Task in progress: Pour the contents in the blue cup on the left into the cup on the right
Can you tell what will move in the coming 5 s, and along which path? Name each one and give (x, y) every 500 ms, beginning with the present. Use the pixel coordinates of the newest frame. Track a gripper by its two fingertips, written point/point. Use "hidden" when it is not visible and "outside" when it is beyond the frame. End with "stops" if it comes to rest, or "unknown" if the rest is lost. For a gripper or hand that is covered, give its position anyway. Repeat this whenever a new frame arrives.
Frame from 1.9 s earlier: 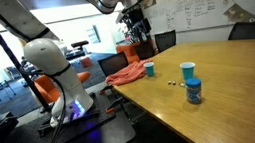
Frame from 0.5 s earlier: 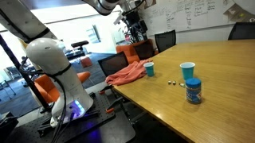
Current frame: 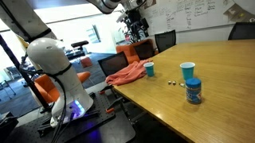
blue plastic cup: (149, 69) (149, 69) (149, 69) (149, 69) (149, 69) (149, 69) (150, 69) (151, 68) (152, 63) (154, 57) (163, 53)
gripper: (148, 37)/(140, 39) (147, 41)/(140, 42) (148, 51)/(141, 51) (152, 58)/(144, 57) (156, 63)/(148, 62) (157, 65)/(150, 64) (156, 65)/(153, 65) (154, 65)/(154, 65) (152, 62)/(152, 62) (155, 51)/(155, 51) (165, 46)/(164, 46)

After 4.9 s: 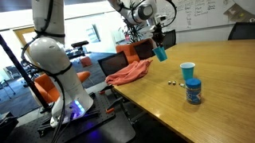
blue plastic cup: (160, 53) (173, 51) (190, 52) (198, 54) (202, 54) (202, 53) (201, 52) (197, 53) (196, 54) (197, 52) (196, 48)
gripper: (162, 47)/(161, 47) (175, 43)/(174, 43) (189, 43)/(188, 44) (194, 46)/(193, 47) (198, 46)/(198, 46) (198, 45)/(198, 46) (194, 46)/(193, 47) (188, 48)/(188, 48) (186, 51)/(186, 51) (187, 50)/(187, 51) (187, 47)/(187, 48)

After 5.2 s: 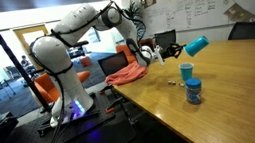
blue plastic cup: (196, 46) (189, 43) (181, 41) (175, 42) (167, 46) (159, 55) (155, 60) (153, 64) (154, 67) (156, 69) (157, 69)
gripper: (186, 46)/(186, 46) (180, 44)/(180, 45) (172, 37)/(172, 37) (167, 34)/(167, 34) (164, 42)/(163, 42) (158, 49)/(157, 49) (154, 54)/(154, 54) (154, 59)/(154, 59) (156, 62)/(155, 62) (158, 63)/(155, 63) (158, 52)/(151, 51)

